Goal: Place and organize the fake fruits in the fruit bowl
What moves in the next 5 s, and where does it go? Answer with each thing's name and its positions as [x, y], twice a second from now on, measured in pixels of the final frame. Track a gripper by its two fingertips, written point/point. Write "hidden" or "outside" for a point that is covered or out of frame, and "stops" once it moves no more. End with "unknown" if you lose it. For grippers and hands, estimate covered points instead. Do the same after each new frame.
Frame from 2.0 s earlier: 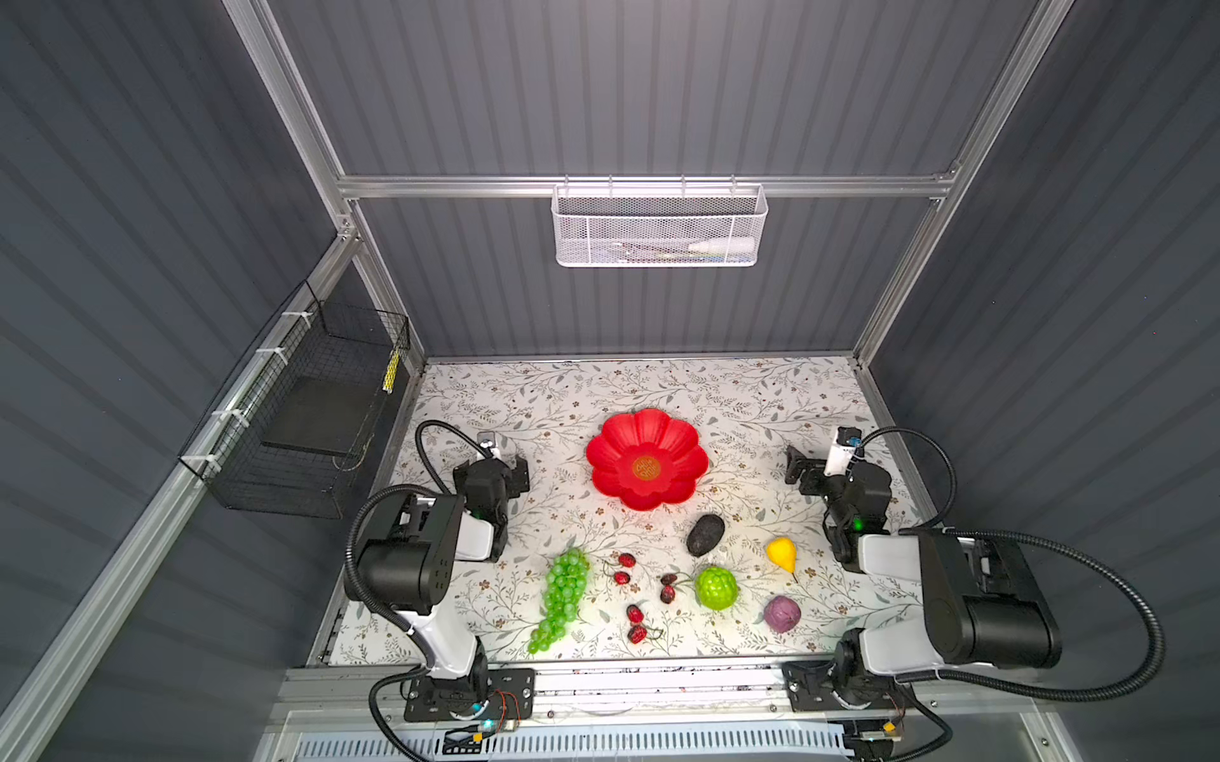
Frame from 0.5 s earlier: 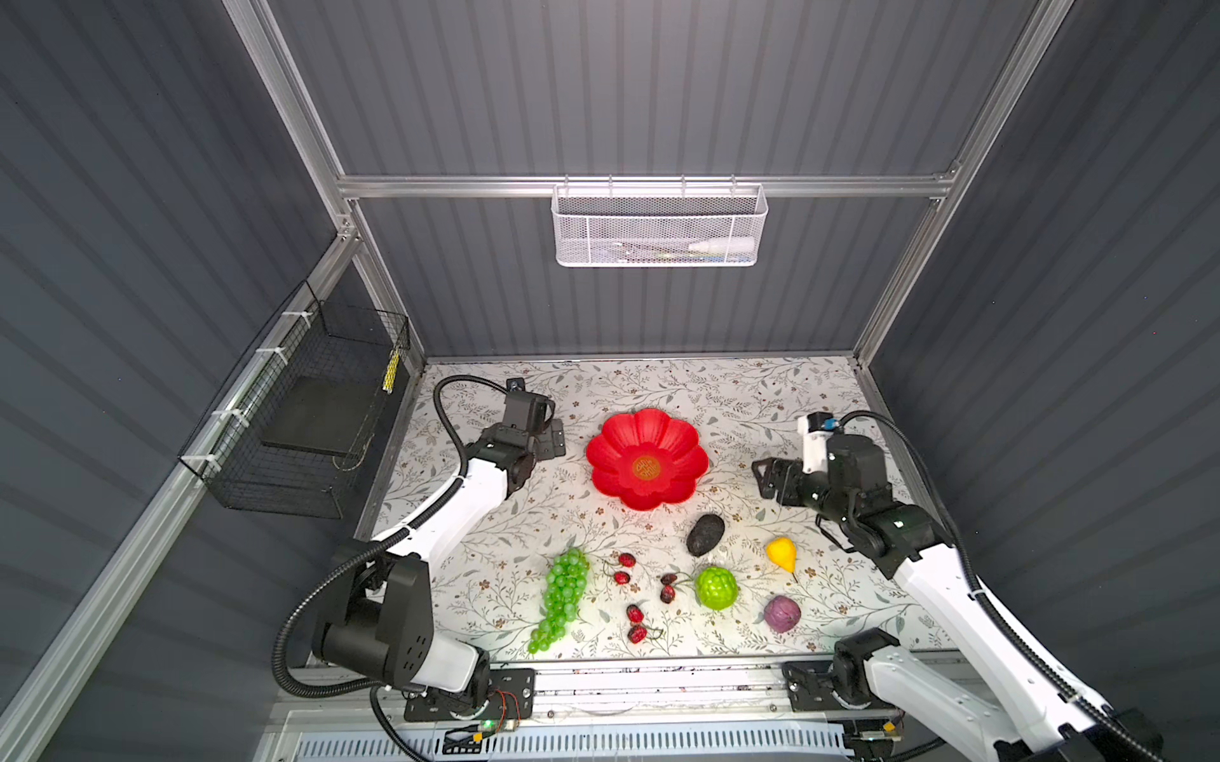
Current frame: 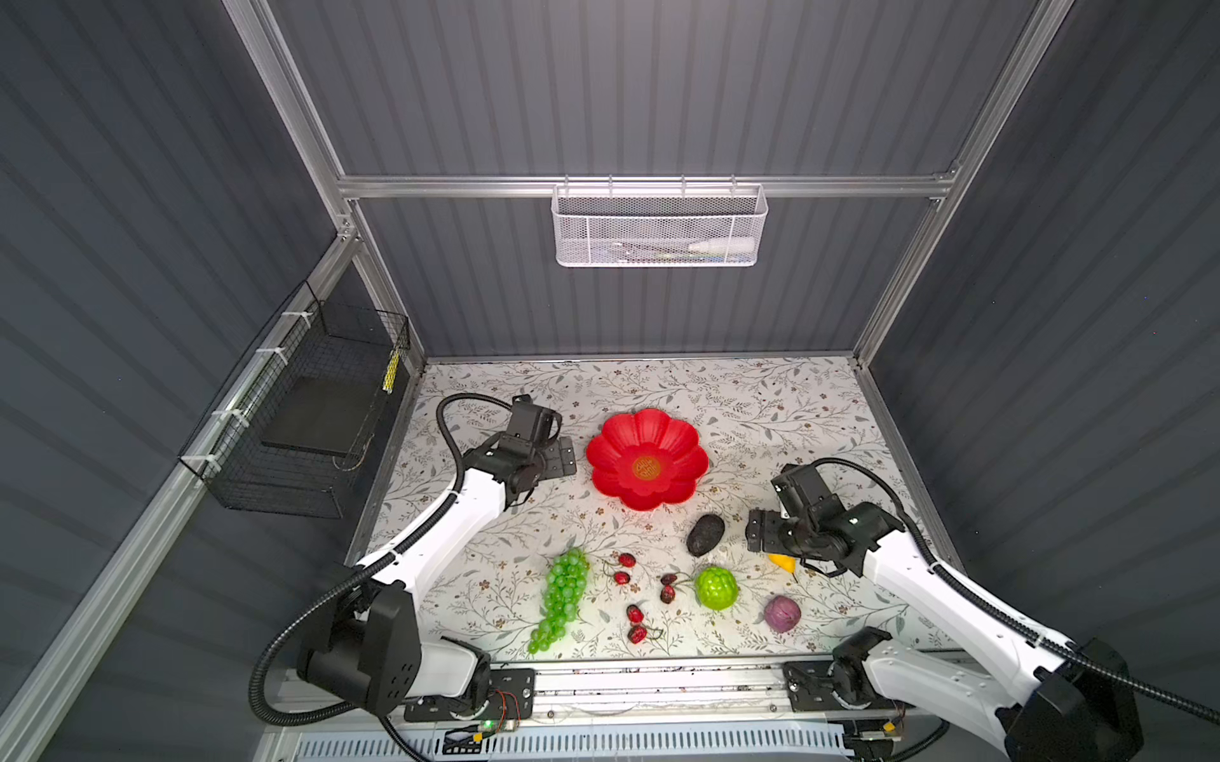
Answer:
yellow pear-shaped fruit: [782, 554] [779, 556] [773, 559] [771, 561] [768, 562] hidden hidden [656, 440] stops
robot's left gripper: [518, 461]/[564, 453] [520, 468]/[567, 460] [518, 475]/[565, 467] [520, 475]/[567, 467] [518, 475]/[565, 466] [514, 483]/[561, 474] [504, 493]/[553, 484] [504, 500]/[553, 491] [506, 500]/[554, 491] [513, 492]/[562, 483] [550, 497]/[596, 492]
robot's right gripper: [747, 531]/[792, 537] [751, 544]/[794, 552] [744, 545]/[781, 554] [745, 551]/[778, 559] [749, 554]/[770, 560] [735, 493]/[757, 496] [657, 429]/[676, 426] [638, 439]/[656, 434] [641, 448]/[658, 443] [636, 453]/[664, 444] [654, 426]/[687, 416]

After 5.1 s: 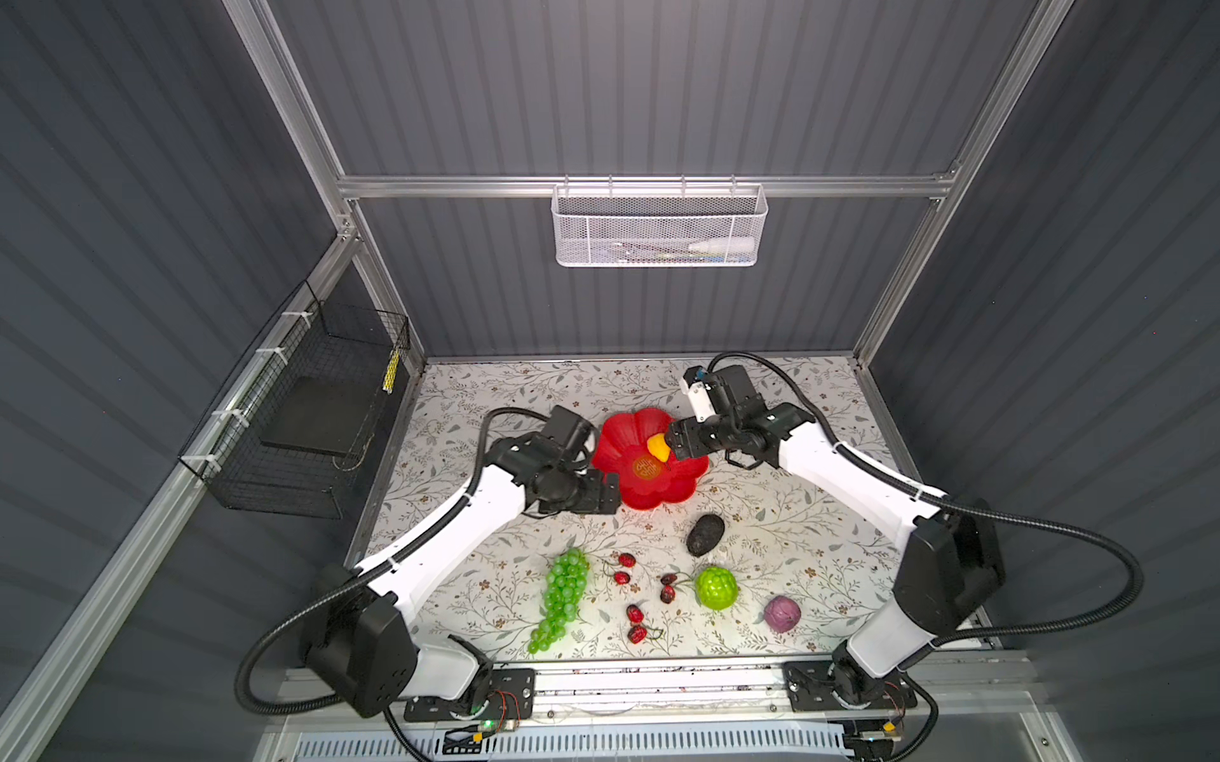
dark avocado: [705, 533] [705, 534] [704, 535] [705, 531] [694, 501] [631, 441] stops
robot's left gripper: [574, 502]/[619, 503] [673, 537]/[717, 558] [683, 522]/[718, 539] [694, 528]/[715, 538] [692, 483]/[715, 490] [617, 439]/[639, 442] [623, 446]/[643, 449] [623, 449]/[651, 452] [610, 434]/[642, 437] [577, 467]/[612, 466] [572, 464]/[609, 462]
robot's right gripper: [666, 439]/[700, 428] [744, 488]/[781, 489] [761, 493]/[798, 499] [757, 494]/[793, 500] [757, 492]/[791, 498] [746, 485]/[779, 488] [742, 488]/[775, 491] [741, 491]/[775, 493] [751, 500]/[786, 505] [753, 542]/[794, 550] [760, 594]/[801, 607]

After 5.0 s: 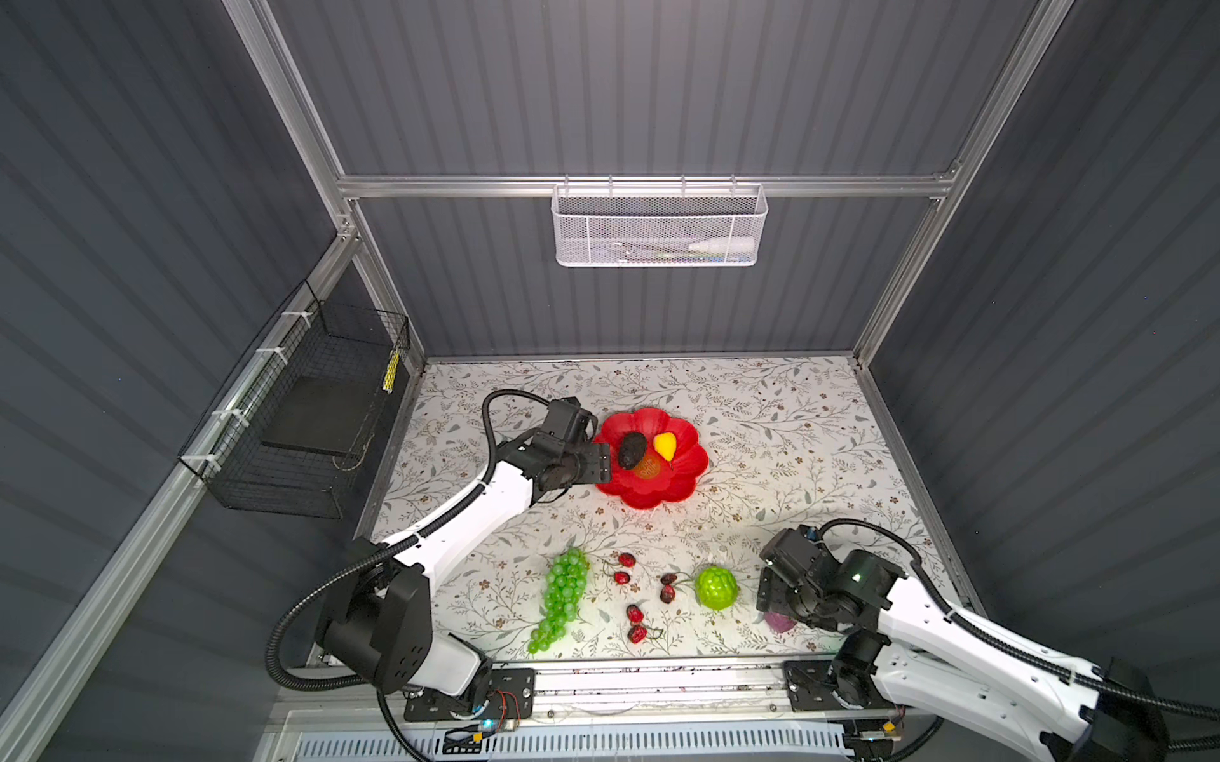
round purple fruit: [782, 613] [772, 612] hidden hidden hidden hidden [664, 460] stops
robot's left gripper: [572, 464]/[609, 462] [569, 465]/[606, 462] [565, 467]/[602, 464] [549, 483]/[588, 478] [537, 497]/[576, 490] [538, 498]/[578, 492] [542, 489]/[585, 484] [594, 525]/[636, 532] [687, 568]/[727, 599] [699, 575]/[732, 605] [701, 571]/[728, 595]
robot's right gripper: [760, 594]/[801, 607] [753, 605]/[781, 613] [742, 560]/[767, 566] [672, 465]/[694, 463] [658, 469]/[678, 465] [653, 466]/[674, 462] [645, 462]/[676, 455] [664, 444]/[701, 435] [737, 476]/[779, 479] [752, 486]/[793, 494] [749, 486]/[788, 494]

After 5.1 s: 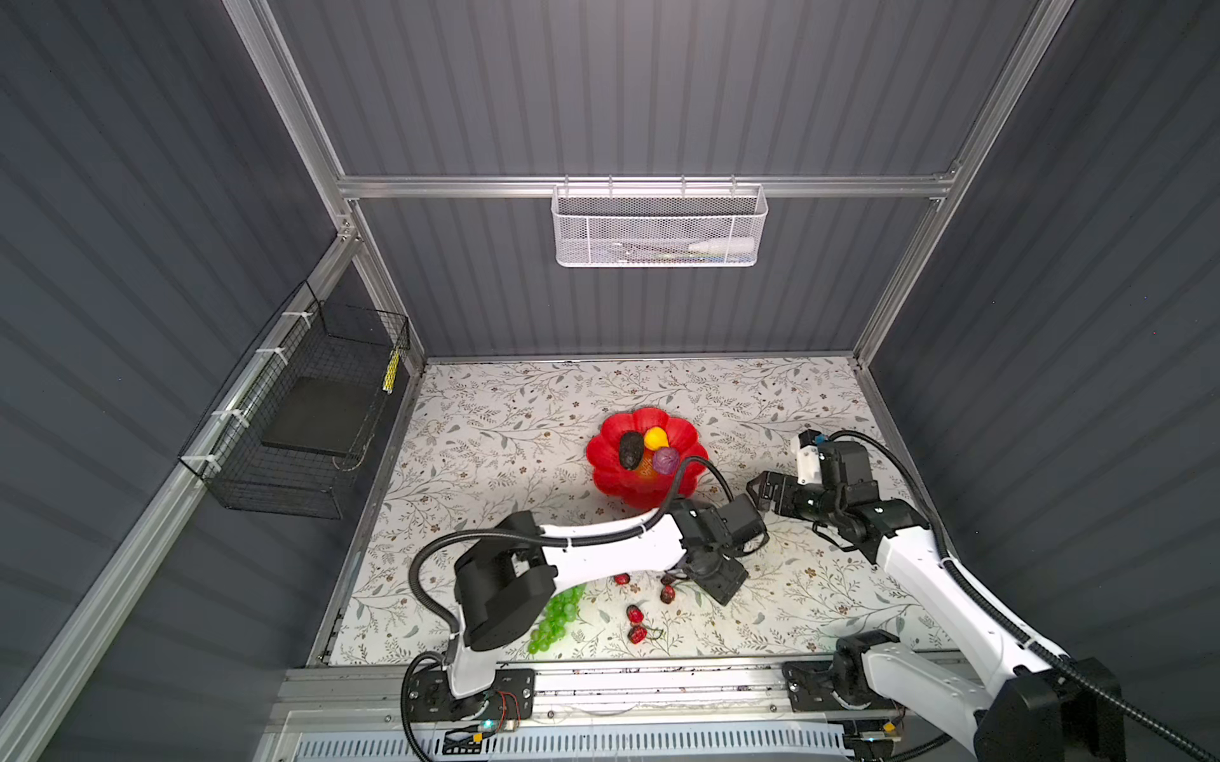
green grape bunch: [560, 596] [560, 596] [560, 596] [560, 596] [560, 596] [560, 596] [560, 596] [560, 596] [562, 594] [568, 576] [603, 495]
robot's left gripper: [701, 562]/[729, 585] [626, 465]/[656, 470] [626, 473]/[655, 479] [624, 473]/[655, 479] [611, 453]/[651, 460] [606, 474]/[643, 480] [557, 517]/[591, 520] [563, 556]/[584, 556] [567, 547]/[570, 547] [568, 535]/[569, 535] [596, 451]/[597, 451]
robot's right gripper: [749, 485]/[788, 493] [742, 479]/[778, 486] [740, 473]/[774, 480] [738, 474]/[773, 480] [732, 477]/[765, 480] [720, 481]/[752, 484] [704, 484]/[736, 484] [696, 486]/[727, 487] stops

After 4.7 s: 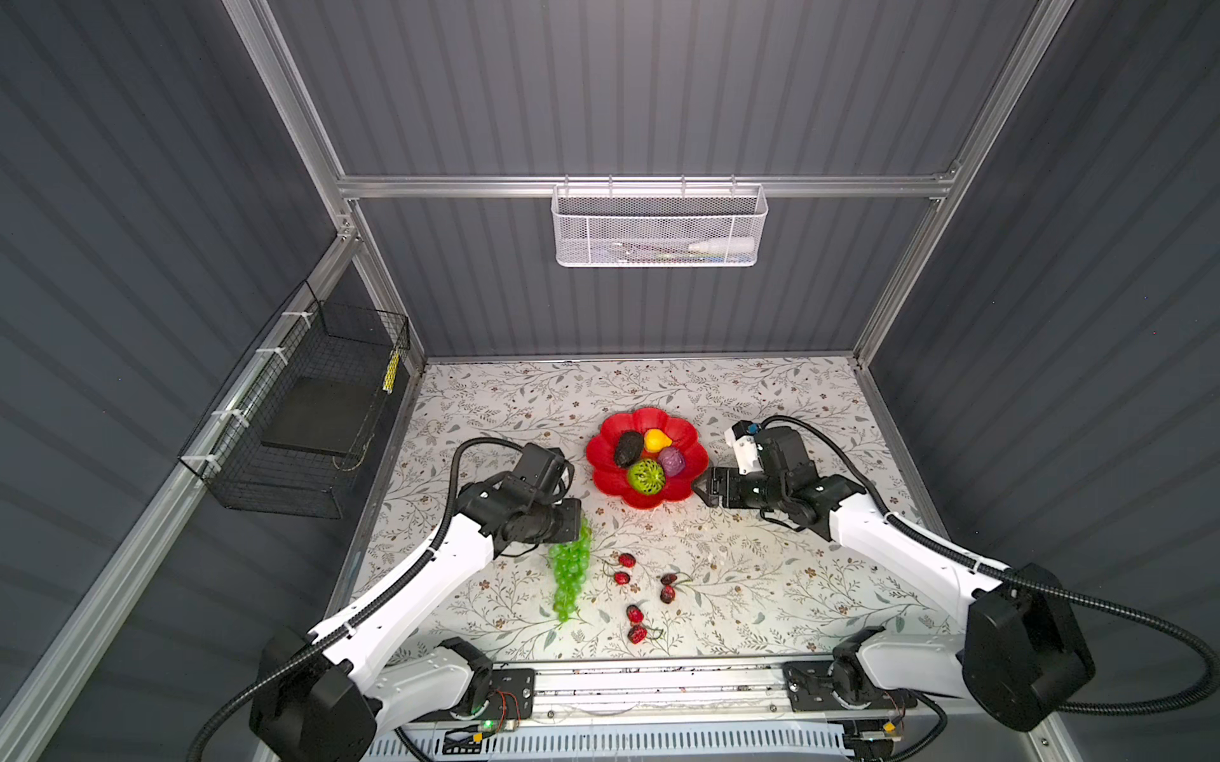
green grape bunch: [570, 566] [620, 459] [650, 455] [640, 467] [625, 474] stops
robot's left gripper: [572, 523]/[572, 523] [617, 427]/[617, 427] [647, 425]/[647, 425] [634, 445]/[634, 445] [604, 446]/[604, 446] [617, 431]/[618, 431] [601, 427]/[629, 425] [585, 455]/[600, 454] [595, 458]/[603, 458] [588, 451]/[603, 450] [546, 475]/[581, 472]
robot's right gripper: [692, 485]/[723, 486] [690, 481]/[721, 482] [695, 482]/[727, 482] [694, 485]/[726, 484] [687, 484]/[718, 484] [684, 479]/[715, 478] [685, 477]/[715, 476] [682, 484]/[712, 483] [681, 485]/[711, 484] [683, 486]/[714, 484] [677, 531]/[709, 525]

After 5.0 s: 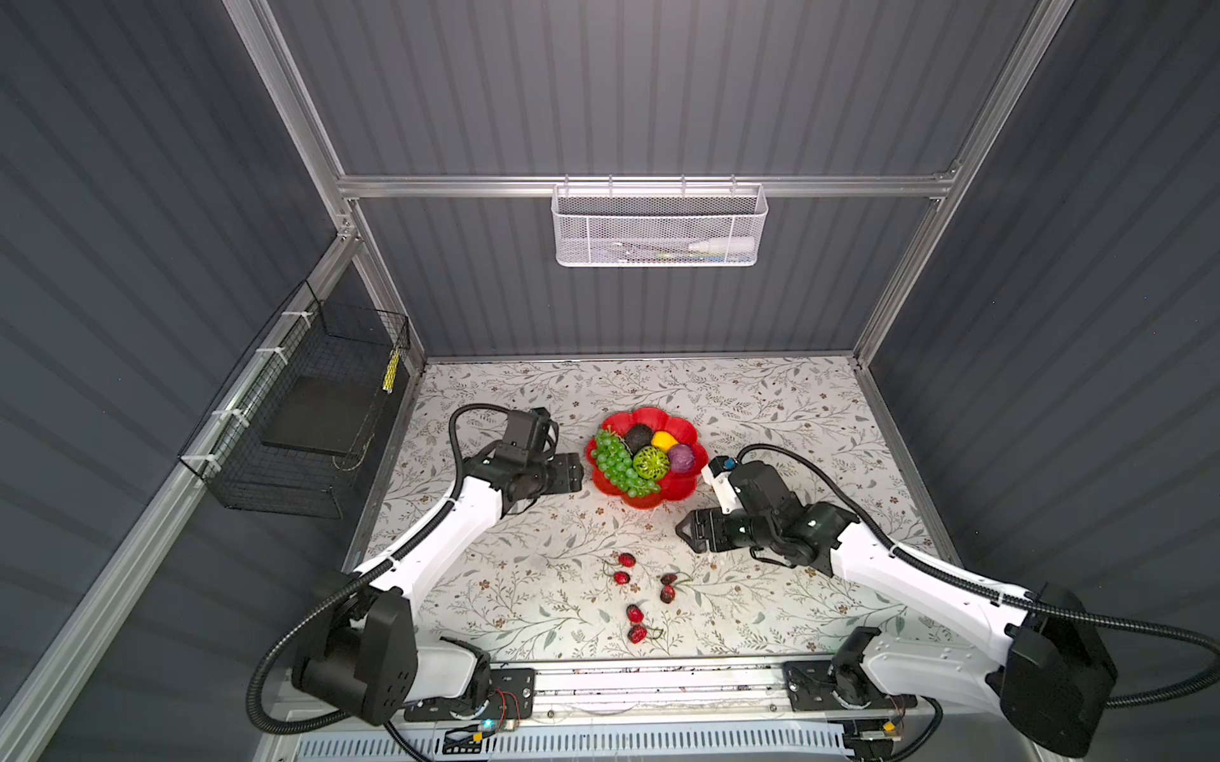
robot's left gripper: [546, 475]/[581, 472] [533, 498]/[569, 492] [534, 515]/[568, 505] [593, 557]/[627, 558] [600, 570]/[623, 573] [604, 557]/[626, 559] [608, 559]/[619, 560] [609, 554]/[609, 554] [629, 505]/[629, 505] [659, 466]/[659, 466] [654, 472]/[656, 472]
robot's right gripper: [677, 531]/[709, 525] [671, 549]/[706, 539] [668, 555]/[702, 543] [661, 563]/[694, 550] [665, 566]/[697, 553] [665, 567]/[697, 555] [667, 568]/[699, 555] [667, 568]/[699, 555] [672, 566]/[704, 554] [710, 513]/[742, 513] [705, 517]/[736, 517]

